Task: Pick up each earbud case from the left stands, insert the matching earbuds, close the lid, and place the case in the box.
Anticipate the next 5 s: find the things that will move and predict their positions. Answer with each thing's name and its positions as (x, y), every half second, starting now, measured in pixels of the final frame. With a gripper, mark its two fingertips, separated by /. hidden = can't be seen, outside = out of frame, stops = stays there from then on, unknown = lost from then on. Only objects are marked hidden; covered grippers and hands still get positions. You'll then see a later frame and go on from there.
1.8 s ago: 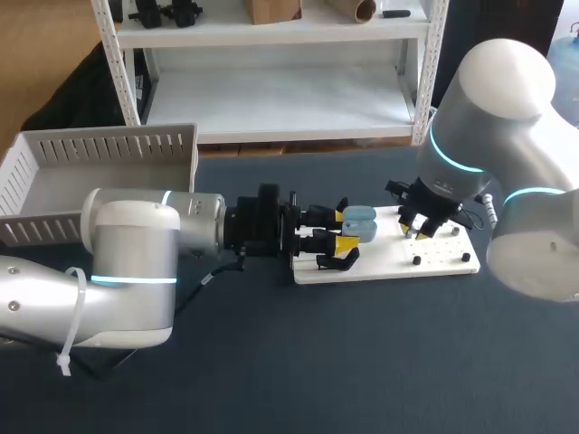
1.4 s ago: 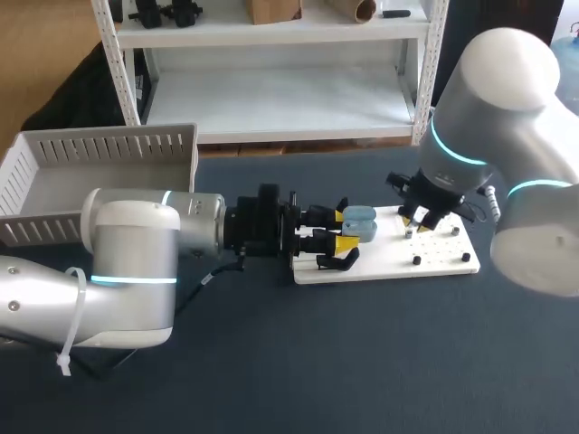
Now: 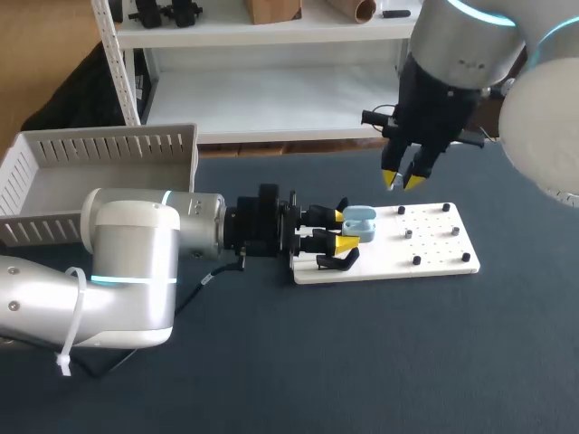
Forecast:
light blue earbud: (396, 181) (370, 190) (356, 213) (350, 217) (351, 220) stops
robot's right gripper: (394, 182)/(405, 184) (367, 191)/(378, 192) (352, 212)/(363, 212) (347, 214)/(358, 214) (347, 218)/(358, 218) stops

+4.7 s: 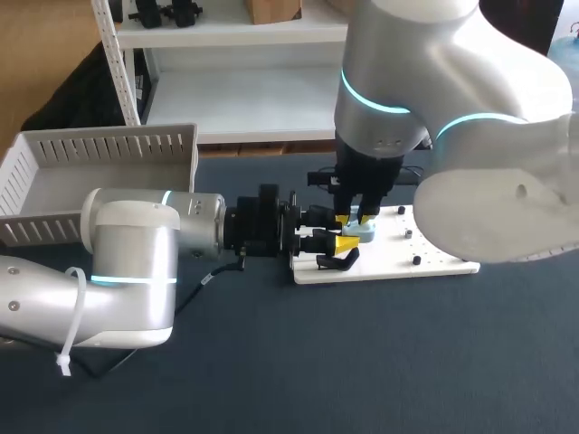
light blue earbud case: (359, 224) (359, 224) (359, 224) (359, 224) (359, 224) (359, 224) (359, 226) (358, 229) (323, 206) (259, 189) (190, 175)
robot's left gripper: (358, 226)/(358, 238) (358, 226)/(358, 238) (357, 226)/(358, 238) (358, 226)/(358, 238) (358, 226)/(358, 238) (358, 226)/(358, 238) (358, 226)/(358, 238) (358, 226)/(358, 238) (325, 204)/(327, 217) (228, 174)/(232, 186) (164, 179)/(171, 188)
robot's right gripper: (349, 220)/(360, 220) (350, 222)/(360, 222) (349, 222)/(359, 222) (342, 221)/(364, 219) (344, 192)/(404, 195) (363, 194)/(421, 198) (366, 210)/(425, 212) (367, 184)/(428, 189) (399, 176)/(461, 184) stops

